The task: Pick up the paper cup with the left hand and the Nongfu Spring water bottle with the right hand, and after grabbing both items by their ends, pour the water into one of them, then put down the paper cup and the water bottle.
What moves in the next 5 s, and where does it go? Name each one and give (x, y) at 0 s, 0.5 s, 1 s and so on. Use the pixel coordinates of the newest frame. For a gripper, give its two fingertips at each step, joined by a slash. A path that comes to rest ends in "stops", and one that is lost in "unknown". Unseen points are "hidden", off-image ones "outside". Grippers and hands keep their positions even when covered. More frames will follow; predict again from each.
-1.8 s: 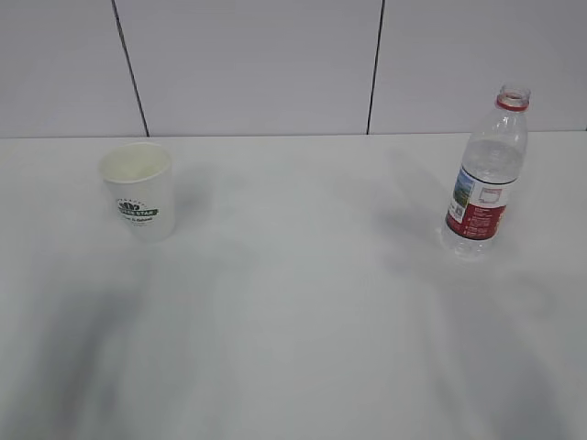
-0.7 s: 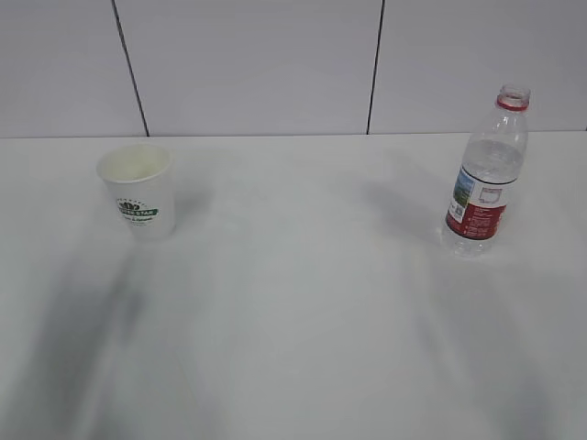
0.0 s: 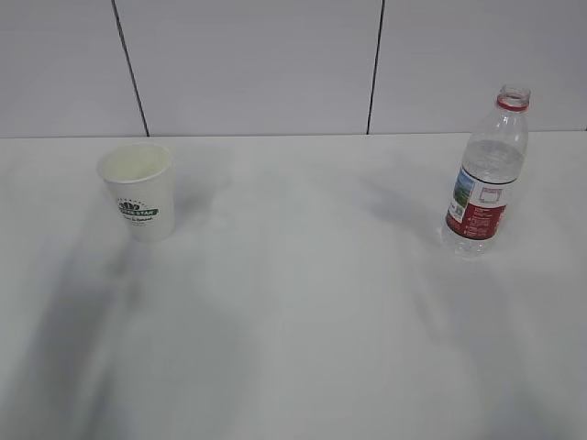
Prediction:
white paper cup: (139, 191) (139, 191) (139, 191) (139, 191) (139, 191) (139, 191) (139, 191) (139, 191) (139, 191) (147, 189) (152, 188)
robot's left gripper: outside outside outside/(16, 186) (18, 221)/(64, 233) (35, 271)/(78, 283) (48, 237)/(98, 255) (67, 211)/(114, 230) (90, 222)/(133, 238) (108, 219)/(147, 232) (125, 207)/(162, 223) (150, 201)/(186, 217)
robot's right gripper: outside (580, 110)/outside (570, 155)/outside (547, 214)/outside (517, 270)/(567, 256) (515, 271)/(564, 256) (515, 271)/(564, 256) stops

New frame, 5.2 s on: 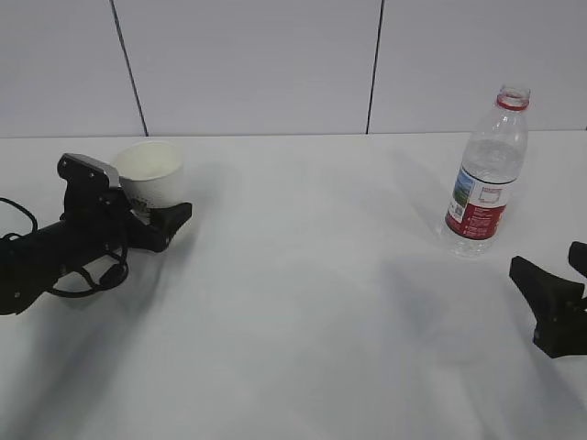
white paper cup: (152, 187) (144, 189) (136, 190) (109, 194) (76, 199) (73, 205) (70, 212) (69, 216) stops
robot's left gripper: (150, 195)/(186, 210) (149, 195)/(182, 207) (141, 199)/(174, 211) (113, 194)/(151, 208) (84, 208)/(126, 224) (75, 216)/(117, 233) (75, 214)/(117, 230) (77, 224)/(119, 244) stops
robot's right gripper: (518, 268)/(568, 254) (518, 268)/(568, 254) (518, 268)/(568, 255) (518, 269)/(568, 254) (518, 270)/(568, 253) (518, 269)/(568, 253) (518, 268)/(568, 253) (512, 250)/(568, 233) (484, 256)/(535, 243) (475, 240)/(530, 232) (466, 217)/(520, 209)

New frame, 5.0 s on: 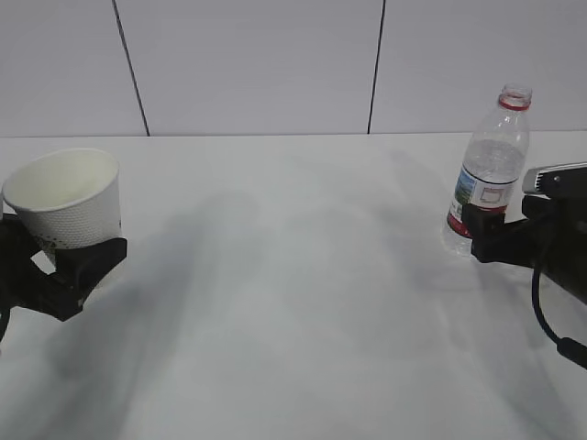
white paper cup: (71, 217) (71, 216) (71, 215) (71, 215) (72, 216) (81, 224) (90, 229) (103, 237) (139, 249) (178, 267) (233, 264)
clear water bottle with red label: (486, 175) (488, 175) (489, 175) (491, 175) (492, 175) (494, 174) (503, 158) (507, 143) (510, 124) (503, 126) (498, 130)
robot's left gripper: (78, 224)/(120, 245) (78, 223)/(120, 244) (78, 222)/(120, 243) (78, 222)/(120, 243) (80, 222)/(121, 244) (91, 228)/(130, 253) (99, 229)/(136, 255) (112, 239)/(146, 267) (156, 250)/(186, 285) (201, 271)/(229, 316) (241, 268)/(270, 318)
robot's right gripper: (466, 216)/(520, 208) (457, 222)/(508, 215) (450, 219)/(499, 213) (446, 206)/(492, 201) (446, 208)/(482, 203) (447, 214)/(484, 207) (452, 203)/(490, 195) (450, 194)/(488, 183) (454, 177)/(492, 162) (440, 189)/(476, 170) (437, 193)/(473, 173)

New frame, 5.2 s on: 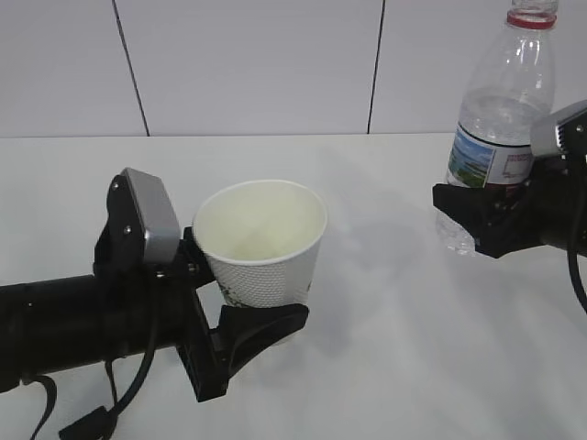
white paper cup: (260, 259) (327, 279) (349, 283) (361, 295) (364, 264) (370, 236) (385, 247) (394, 254) (389, 250) (379, 238) (372, 227)
clear water bottle with red label: (496, 131) (493, 133) (485, 136) (473, 127) (465, 92) (465, 48) (466, 32) (461, 40) (458, 44) (460, 39) (464, 33)
robot's left gripper: (270, 262)/(300, 311) (328, 282)/(359, 337) (348, 285)/(381, 341) (357, 297)/(390, 355) (366, 267)/(400, 322) (359, 233)/(398, 282) (386, 260)/(426, 317) (387, 261)/(427, 318) (381, 262)/(421, 316) (363, 236)/(405, 282) (364, 237)/(406, 284)
robot's right gripper: (437, 194)/(472, 174) (435, 197)/(470, 176) (430, 201)/(463, 178) (419, 199)/(451, 174) (409, 165)/(439, 133) (411, 109)/(442, 71) (415, 105)/(446, 62) (417, 109)/(445, 58) (421, 106)/(446, 51) (429, 91)/(455, 34) (440, 76)/(468, 17)

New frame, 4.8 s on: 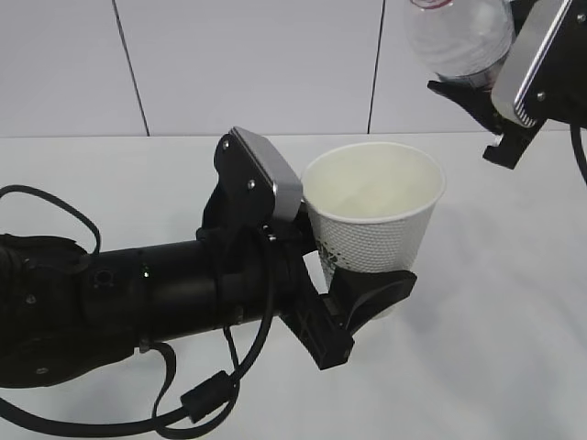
clear water bottle with red label: (463, 33) (464, 32) (466, 31) (465, 36) (463, 41) (462, 47) (463, 43) (463, 45) stops
robot's right gripper: (435, 82)/(462, 24) (445, 70)/(473, 11) (452, 67)/(477, 7) (453, 68)/(476, 7) (453, 63)/(473, 1) (455, 58)/outside (455, 50)/outside stops

